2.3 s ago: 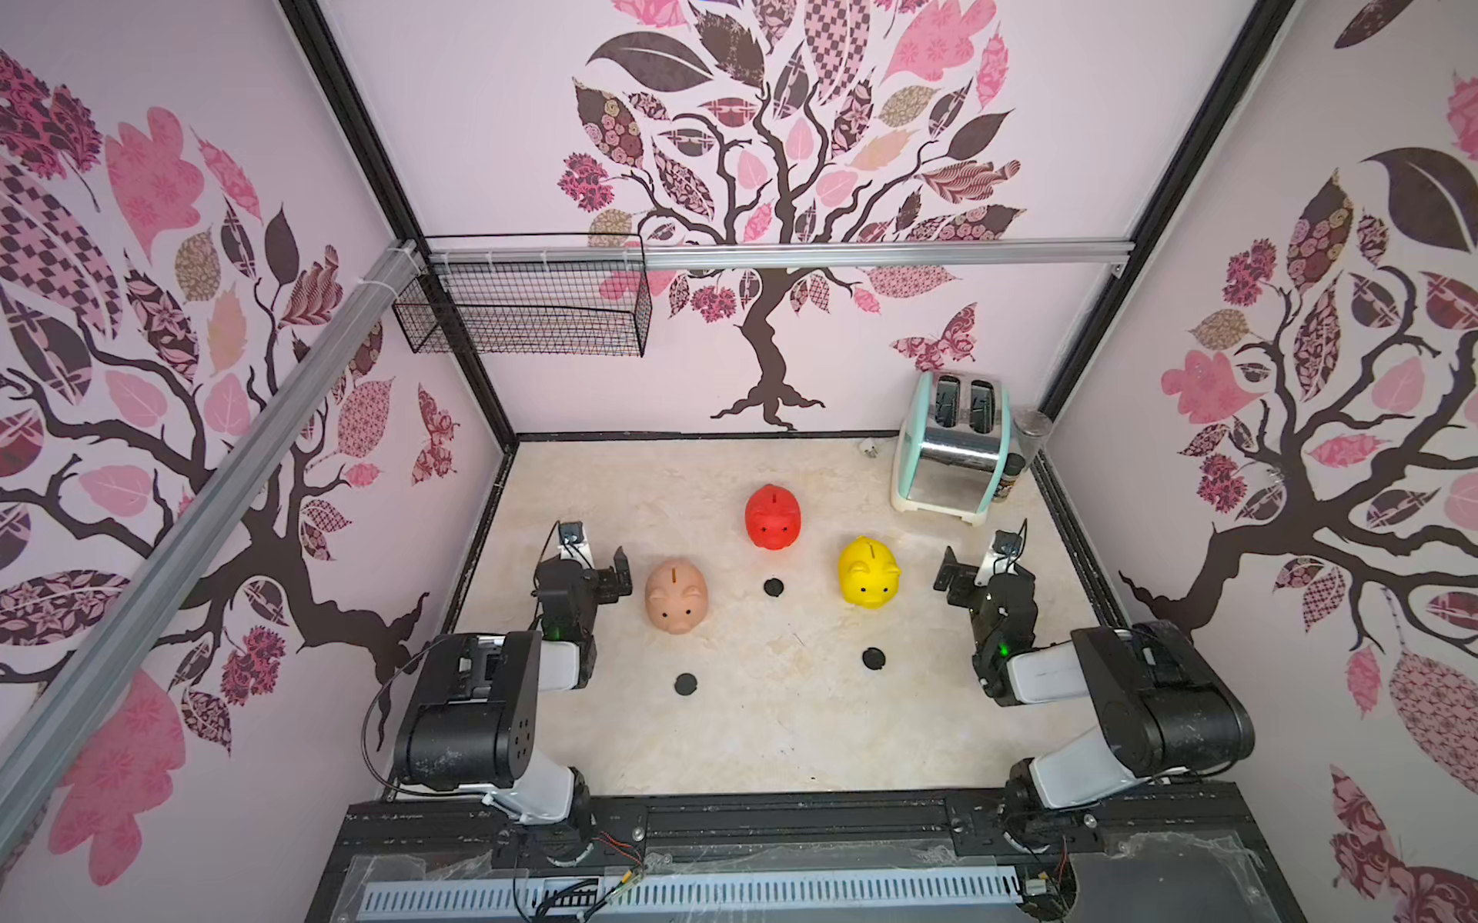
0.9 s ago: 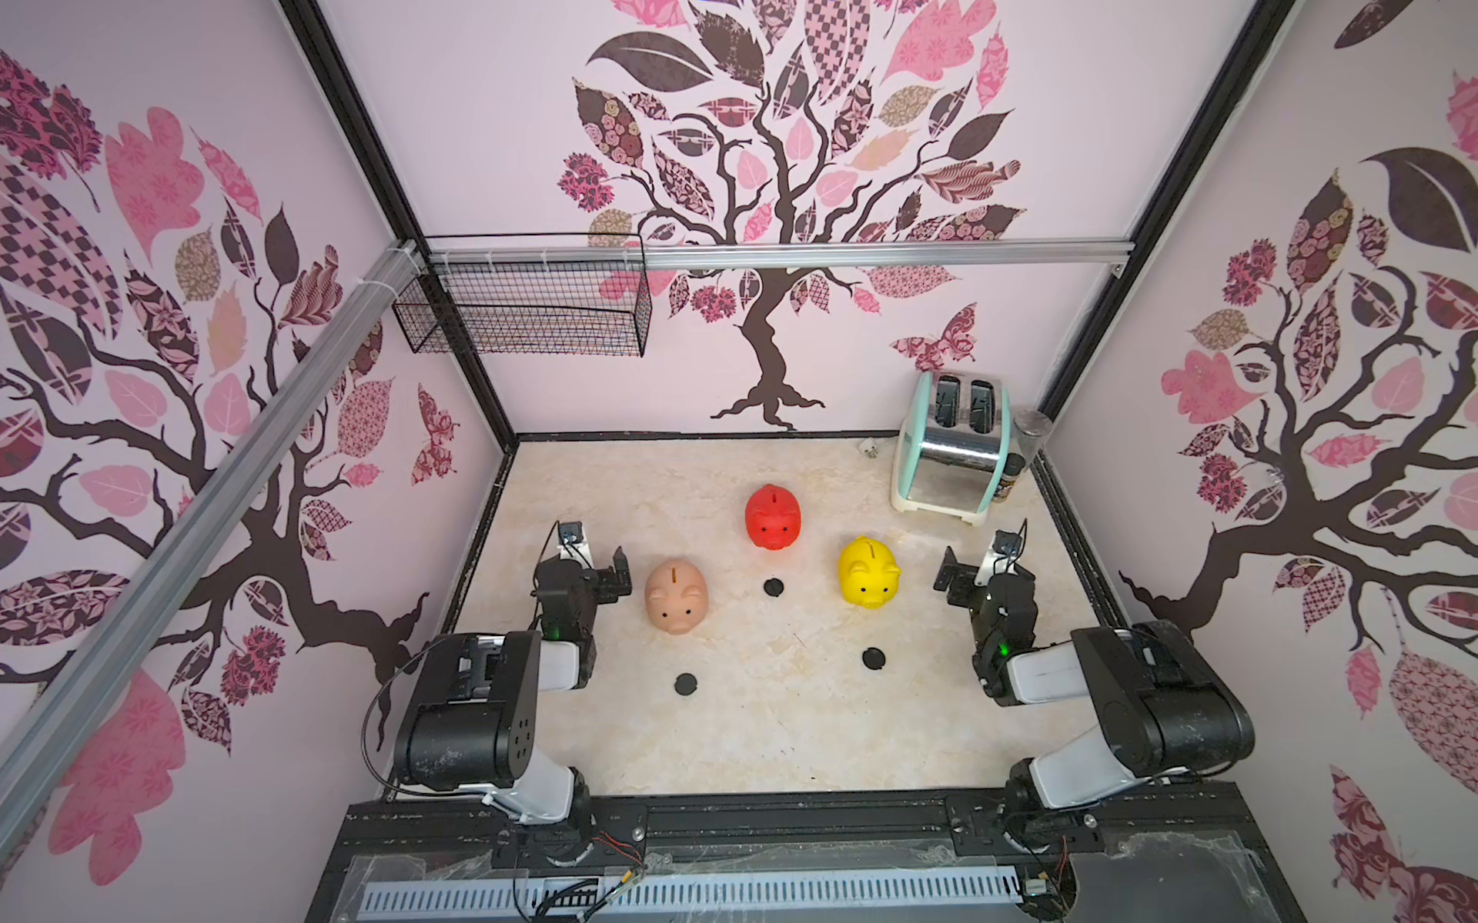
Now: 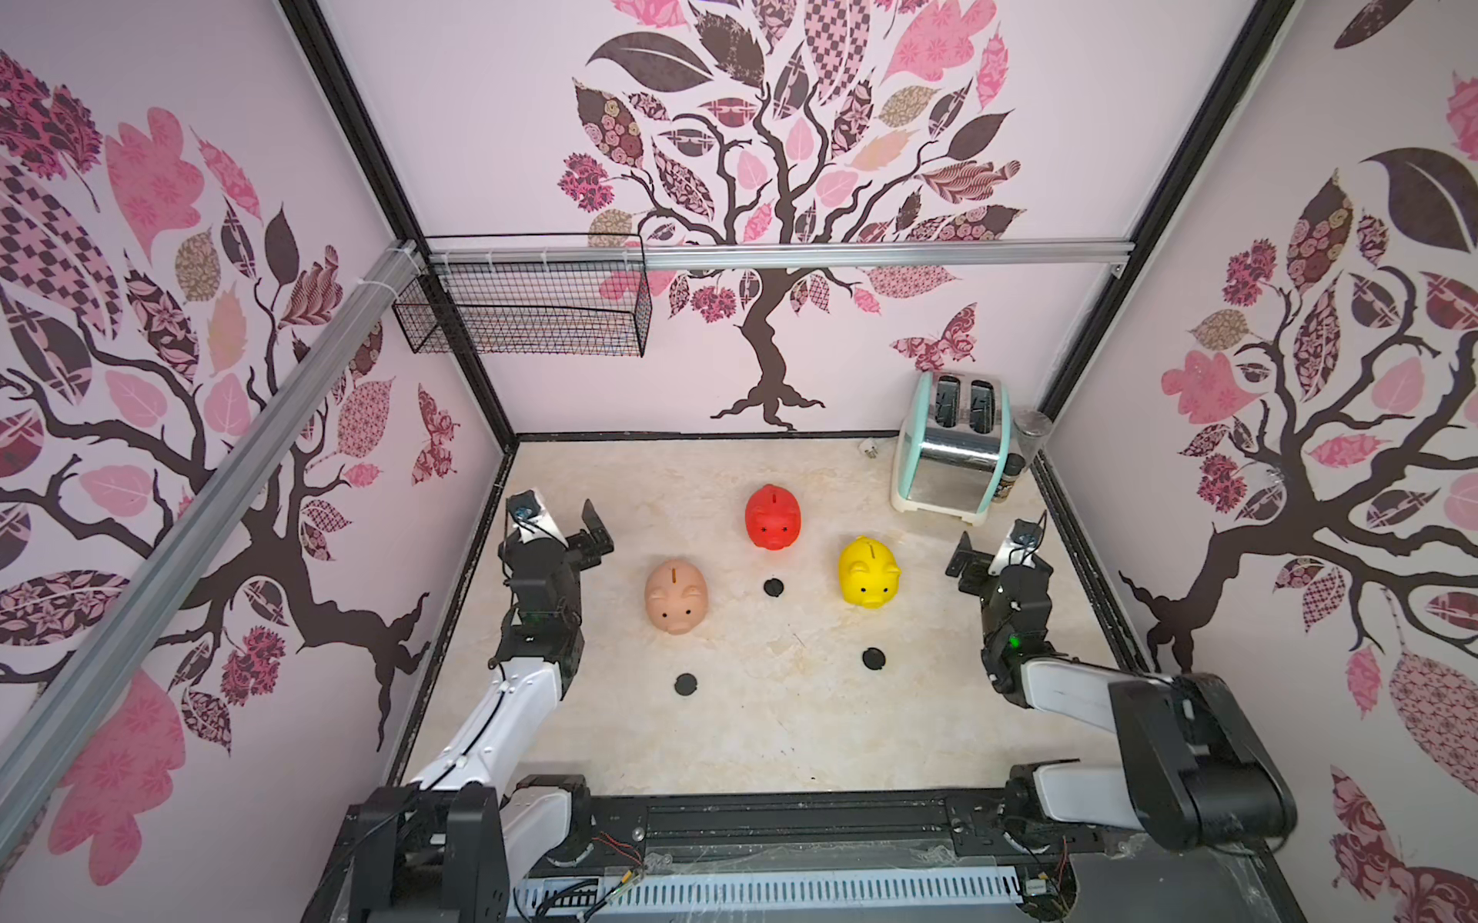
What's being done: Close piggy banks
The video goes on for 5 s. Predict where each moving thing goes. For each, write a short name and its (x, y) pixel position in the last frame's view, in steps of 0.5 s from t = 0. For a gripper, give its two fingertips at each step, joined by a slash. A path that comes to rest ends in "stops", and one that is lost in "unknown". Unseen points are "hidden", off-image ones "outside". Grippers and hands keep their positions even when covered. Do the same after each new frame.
robot's left gripper: (529, 521)/(587, 500) (495, 538)/(545, 498) (615, 613)/(656, 594) (634, 628)/(668, 612) (638, 613)/(667, 599) (645, 599)/(667, 588) (650, 599)/(666, 591) (652, 592)/(665, 586) (649, 599)/(666, 590) (653, 598)/(666, 592) (632, 593)/(661, 580)
robot's right gripper: (973, 531)/(1032, 547) (1005, 501)/(1054, 527) (908, 527)/(936, 536) (822, 581)/(847, 589) (781, 575)/(804, 582) (767, 577)/(789, 586) (760, 577)/(782, 585) stops

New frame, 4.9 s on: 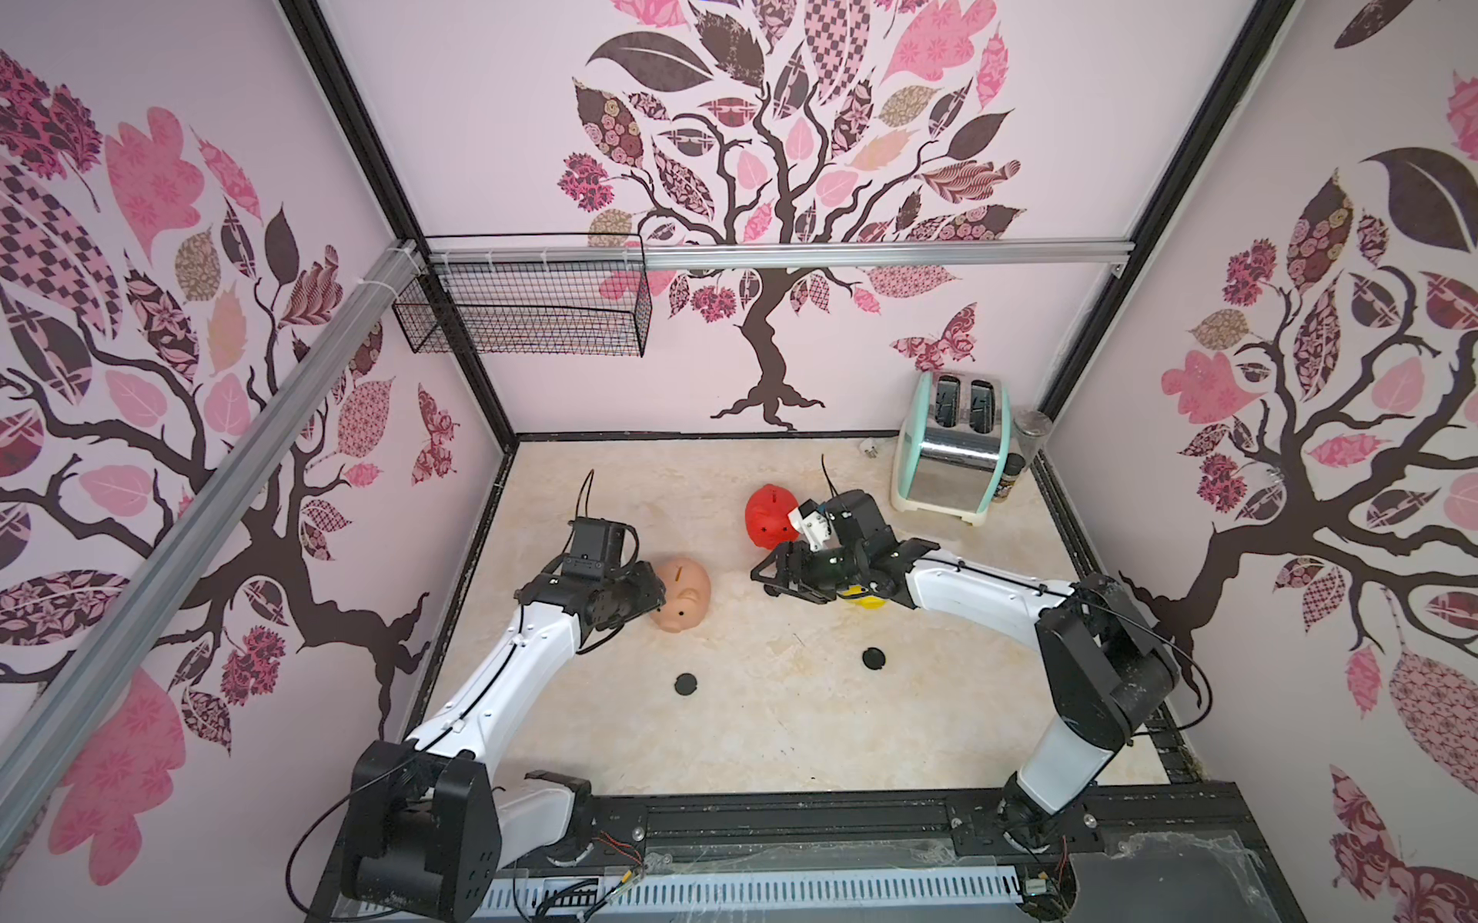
robot's right gripper: (750, 575)/(773, 584) (751, 576)/(774, 586) (745, 578)/(768, 587) (734, 585)/(758, 594) (732, 583)/(756, 591) (732, 585)/(756, 593) (729, 588)/(754, 595) (713, 619)/(740, 622) (690, 648)/(720, 642) (673, 647)/(703, 639) (666, 627)/(696, 621)

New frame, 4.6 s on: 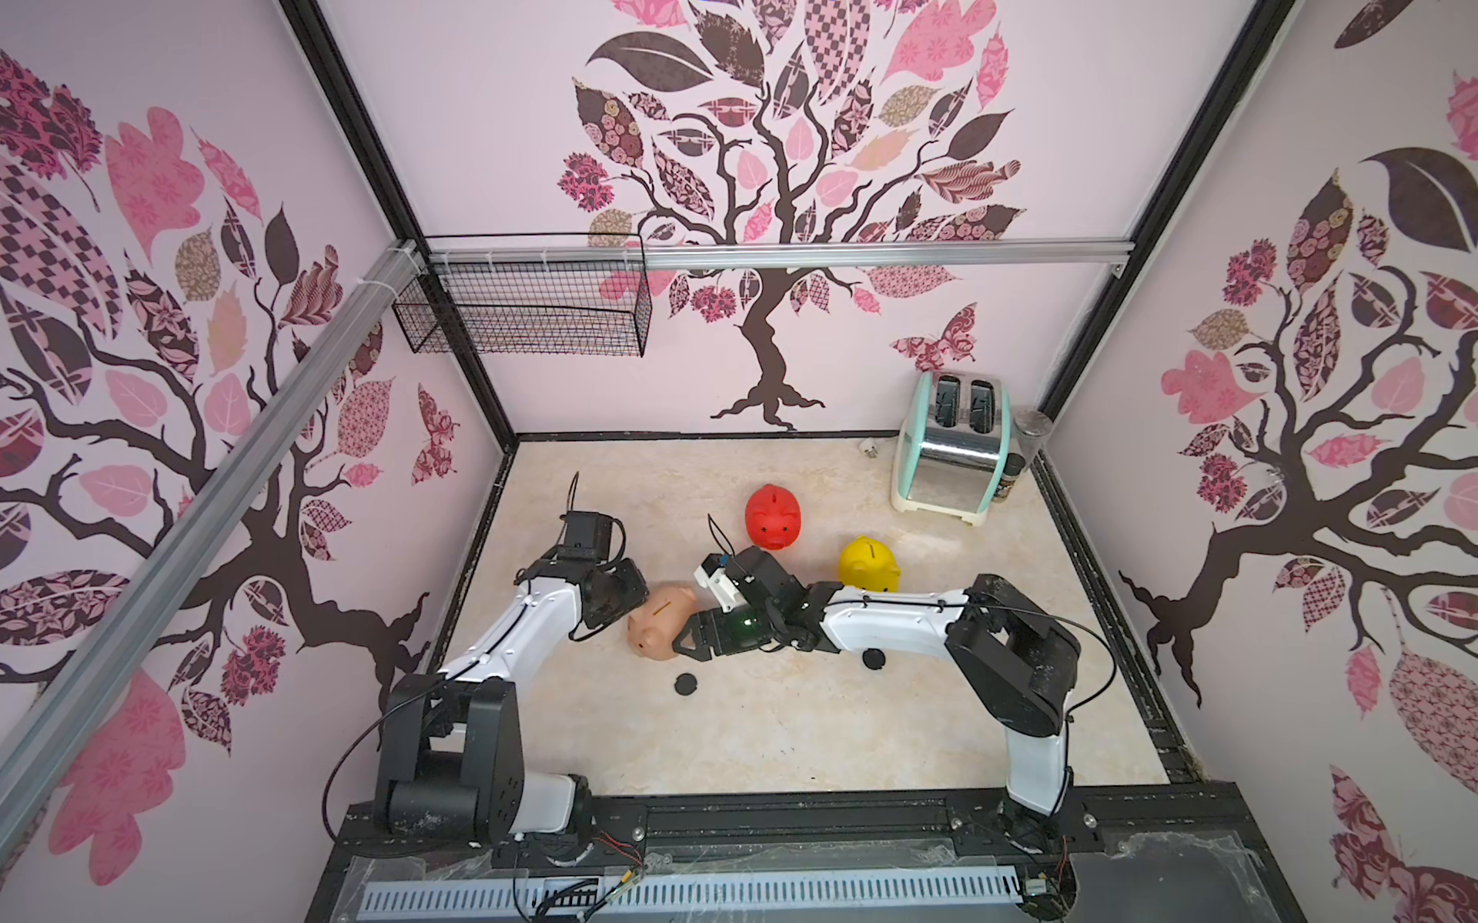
robot's left gripper: (628, 603)/(643, 594) (619, 602)/(639, 590) (617, 608)/(642, 595) (619, 594)/(646, 588) (621, 596)/(647, 593) (637, 608)/(661, 603) stops
robot's right gripper: (672, 645)/(701, 637) (669, 619)/(698, 615) (691, 582)/(720, 581) (702, 584)/(731, 582) (710, 598)/(740, 595) (712, 599)/(742, 596) (713, 600)/(742, 596) (713, 600)/(743, 596) (701, 602)/(729, 601) (685, 601)/(711, 603) (680, 601)/(705, 604)

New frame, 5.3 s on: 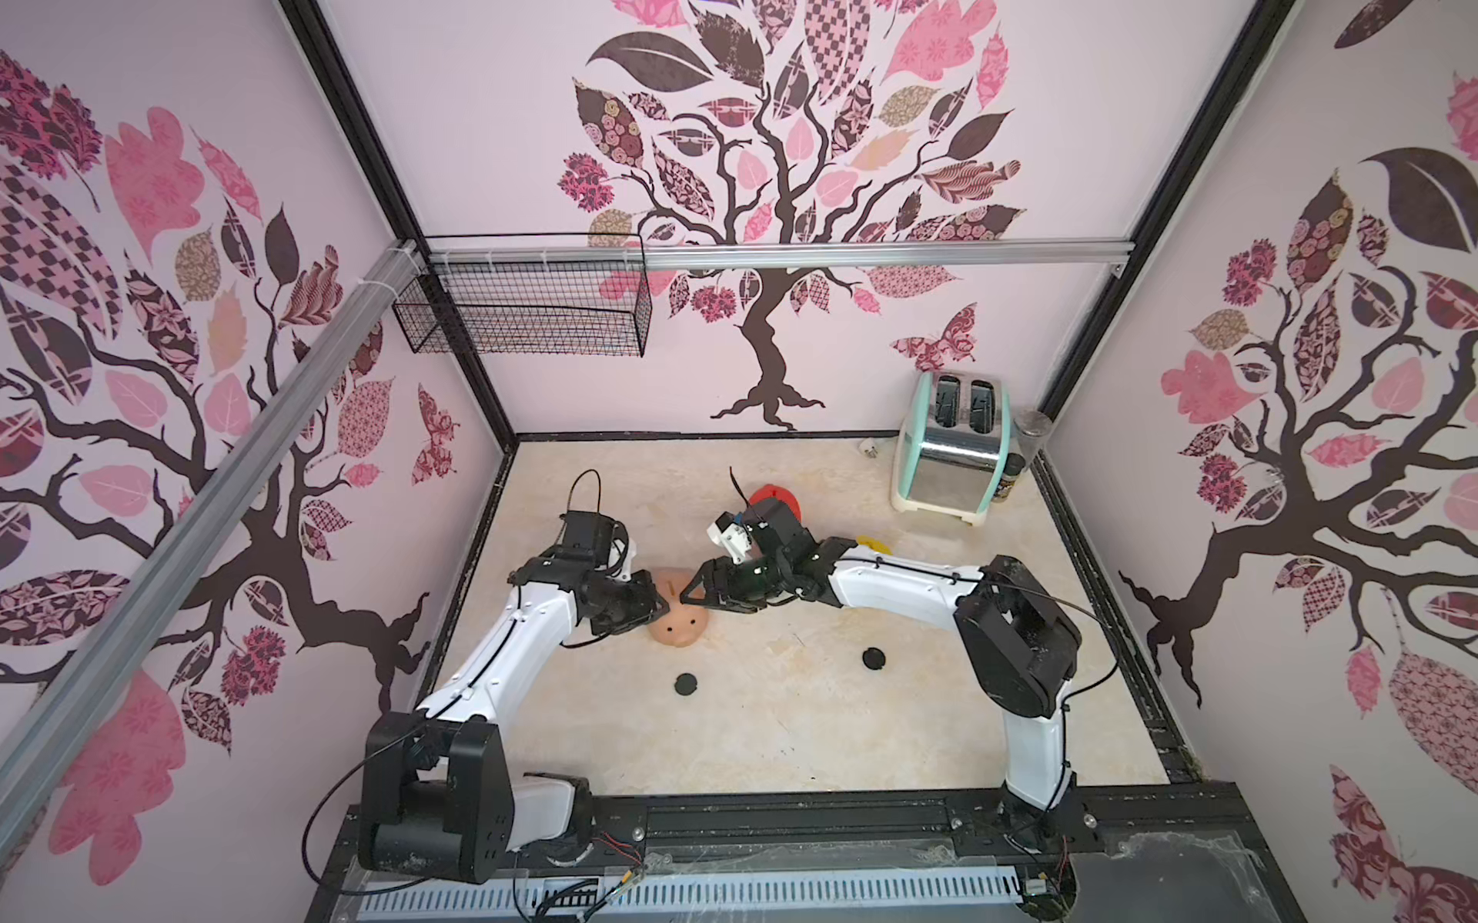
robot's left gripper: (651, 616)/(665, 611) (652, 617)/(665, 611) (651, 617)/(664, 612) (649, 617)/(661, 610) (632, 647)/(637, 644) (639, 612)/(684, 589) (645, 618)/(685, 603) (659, 606)/(681, 599) (663, 596)/(676, 591) (651, 583)/(663, 575) (617, 608)/(638, 587)
robot's right gripper: (678, 598)/(700, 601) (678, 597)/(699, 601) (677, 593)/(699, 597) (703, 566)/(725, 570) (709, 576)/(731, 578) (715, 583)/(739, 584) (717, 585)/(741, 584) (718, 587)/(742, 586) stops

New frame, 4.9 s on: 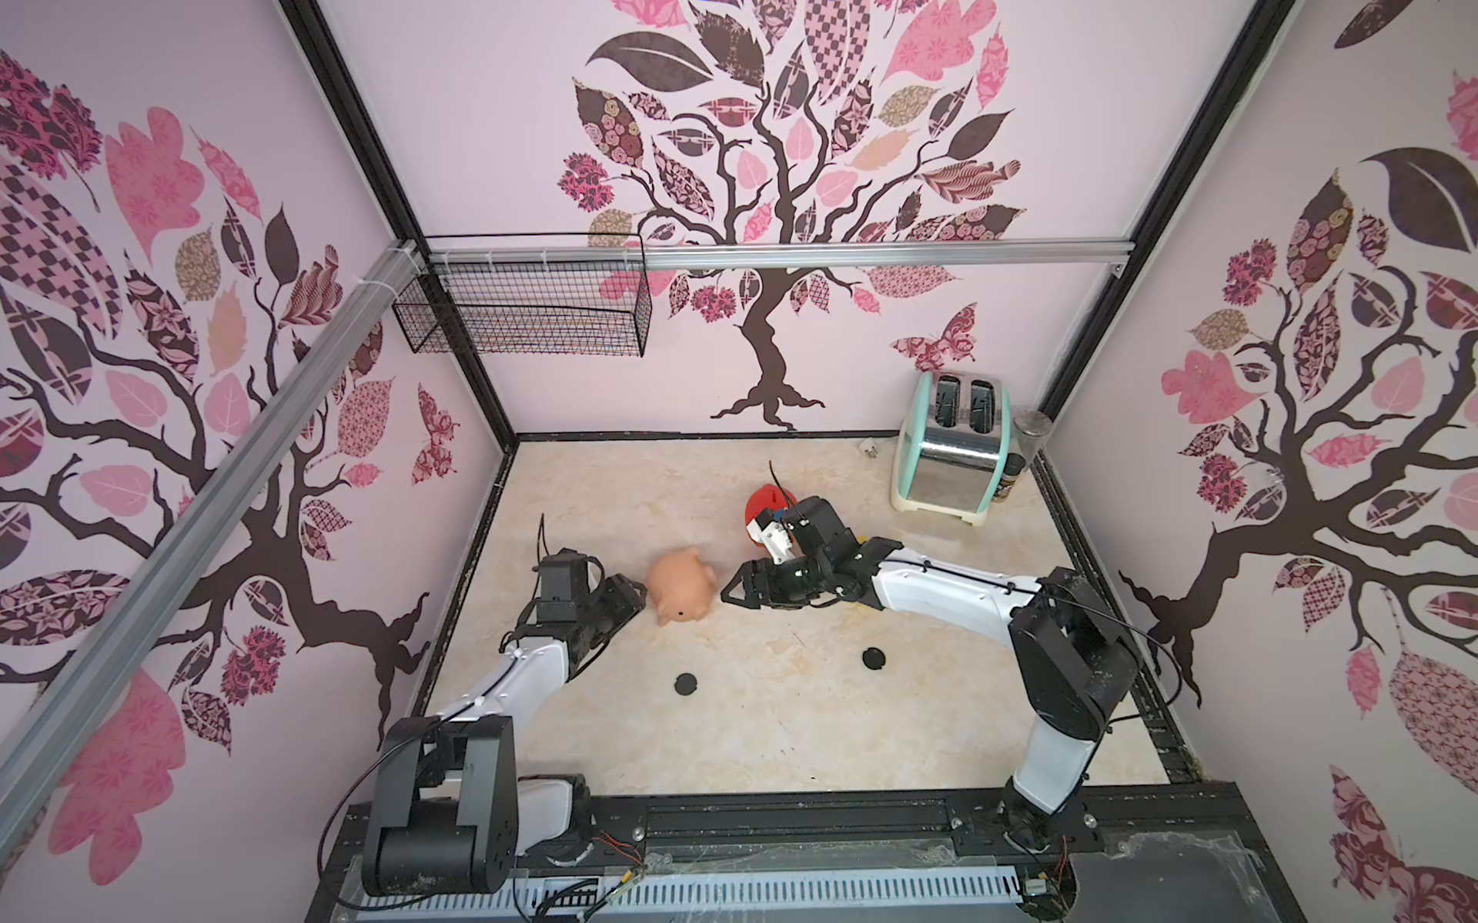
robot's right gripper: (721, 596)/(746, 596) (707, 578)/(734, 575) (699, 576)/(727, 574) (697, 585)/(722, 583) (685, 603)/(709, 600) (683, 607)/(708, 601) (695, 574)/(721, 571) (687, 593)/(712, 590) (670, 620)/(694, 615) (679, 588)/(704, 580) (696, 563)/(720, 561)

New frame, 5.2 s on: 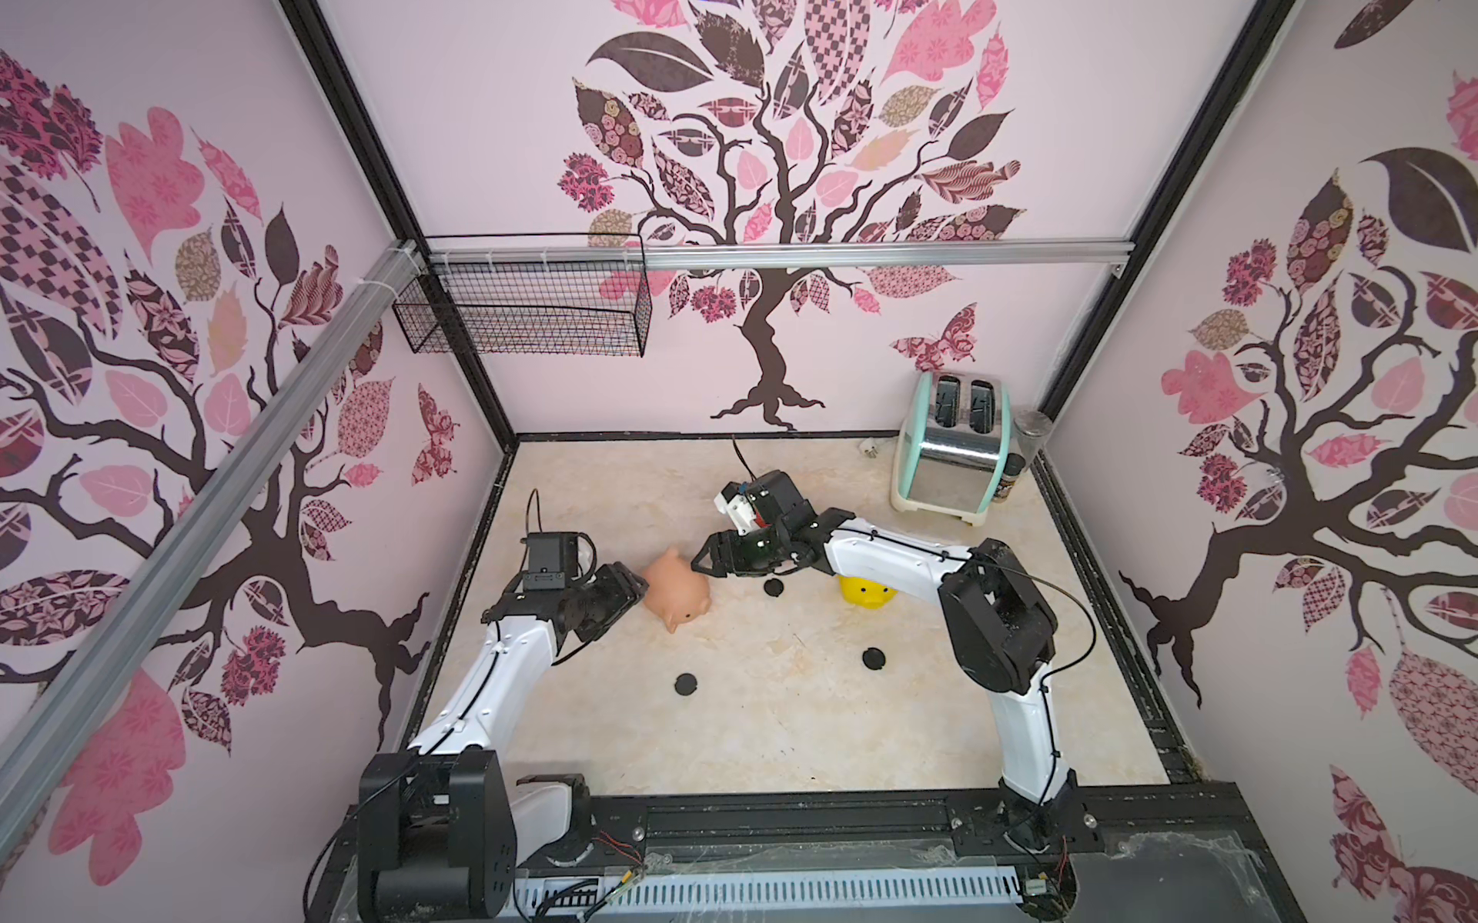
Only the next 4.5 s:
robot's left gripper: (621, 609)/(646, 585) (626, 609)/(646, 586) (628, 607)/(648, 584) (630, 613)/(650, 591) (632, 620)/(652, 597) (632, 623)/(652, 601) (634, 625)/(655, 603) (627, 629)/(650, 605) (605, 601)/(629, 577) (620, 547)/(642, 528)
robot's right gripper: (690, 561)/(715, 560) (696, 544)/(719, 549) (685, 529)/(703, 537) (671, 533)/(687, 540) (669, 540)/(685, 548) (666, 540)/(681, 549) (641, 546)/(656, 553) (637, 551)/(653, 557) (659, 527)/(688, 525) (708, 598)/(743, 591)

